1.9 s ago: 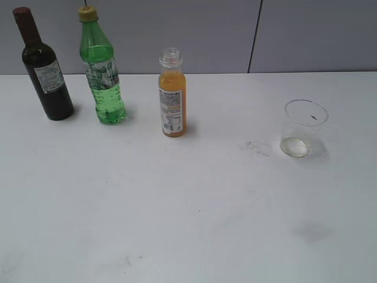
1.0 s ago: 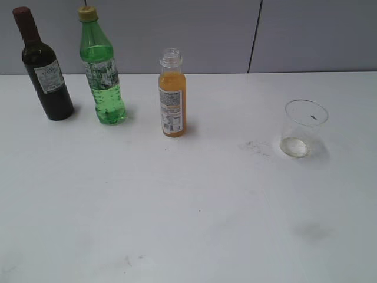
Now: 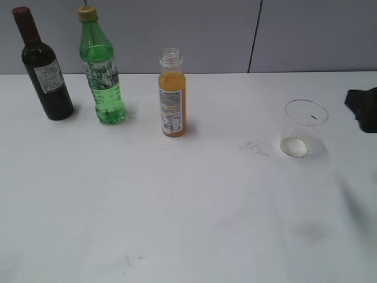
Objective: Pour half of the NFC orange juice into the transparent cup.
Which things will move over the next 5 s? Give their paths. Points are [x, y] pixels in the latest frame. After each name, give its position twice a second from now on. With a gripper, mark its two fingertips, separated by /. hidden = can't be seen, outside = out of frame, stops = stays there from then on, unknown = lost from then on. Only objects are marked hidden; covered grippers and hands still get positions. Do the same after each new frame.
transparent cup: [302, 128] [302, 128] [302, 128] [302, 128] [302, 128] [303, 127] [292, 128] [244, 133] [167, 134] [146, 150] [148, 164]
robot's right gripper: [354, 93]/outside [310, 122]/[344, 119] [299, 164]/[331, 160] [283, 144]/[317, 139] [276, 137]/[308, 133] [273, 136]/[302, 133] [273, 133]/[298, 129] [219, 155]/[233, 136] [139, 163]/[148, 135] [133, 183]/[140, 157] [145, 200]/[147, 172]

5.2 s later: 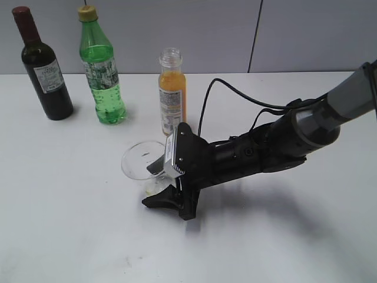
robot's right gripper: [145, 201]/[147, 172] [158, 195]/[161, 165] [174, 186]/[178, 159] [209, 121]/[220, 96] [323, 24]/[357, 1] [361, 33]/outside outside outside outside stops

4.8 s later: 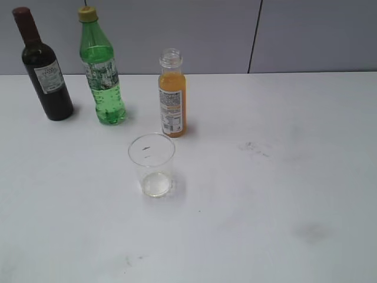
orange juice bottle: [173, 95] [173, 95] [173, 95] [173, 95] [173, 95] [173, 95] [173, 95] [175, 96] [177, 95] [175, 80] [146, 49]
robot's left gripper: outside outside outside [49, 50]/[73, 62] [120, 79]/[133, 94] [147, 92]/[159, 107] [164, 100]/[178, 117] [175, 103]/[189, 118] [180, 105]/[192, 115] [181, 87]/[193, 98] [155, 64]/[170, 78]

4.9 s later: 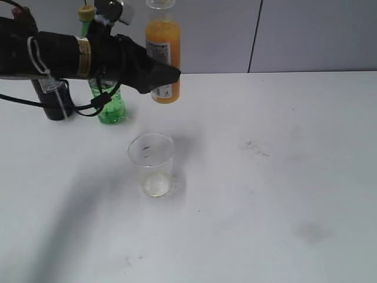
orange juice bottle: [163, 51] [92, 42] [56, 65] [35, 84] [49, 93] [61, 108] [69, 114] [74, 119] [74, 121] [72, 120] [71, 117]
robot's left gripper: [168, 60]/[182, 73] [93, 47]/[111, 62] [39, 85]/[62, 102] [14, 86]/[37, 107] [27, 89]/[47, 115] [44, 104]/[59, 133] [54, 119]/[63, 148] [60, 112]/[68, 141] [60, 113]/[66, 142] [58, 107]/[63, 137] [55, 102]/[59, 132]

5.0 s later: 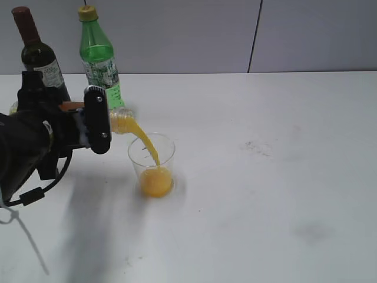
orange juice bottle: [71, 117] [71, 115] [72, 114] [72, 113] [73, 110] [76, 103] [79, 95] [85, 74] [99, 62] [118, 67] [141, 81]
robot's left gripper: [55, 102]/[59, 132] [59, 99]/[62, 129] [58, 98]/[62, 128] [58, 97]/[61, 127] [60, 95]/[62, 125] [67, 101]/[73, 130] [69, 101]/[91, 123] [77, 83]/[97, 100] [97, 54]/[115, 67] [139, 77]/[154, 88] [158, 96]/[173, 106]

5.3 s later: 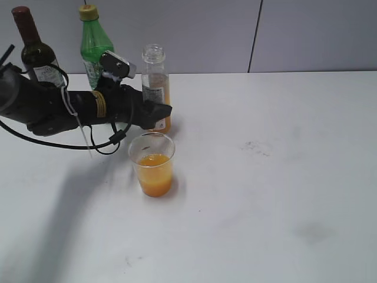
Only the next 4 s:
robot's left gripper: [157, 100]/[172, 111] [162, 89]/[179, 103] [158, 44]/[178, 60] outside outside outside outside outside outside

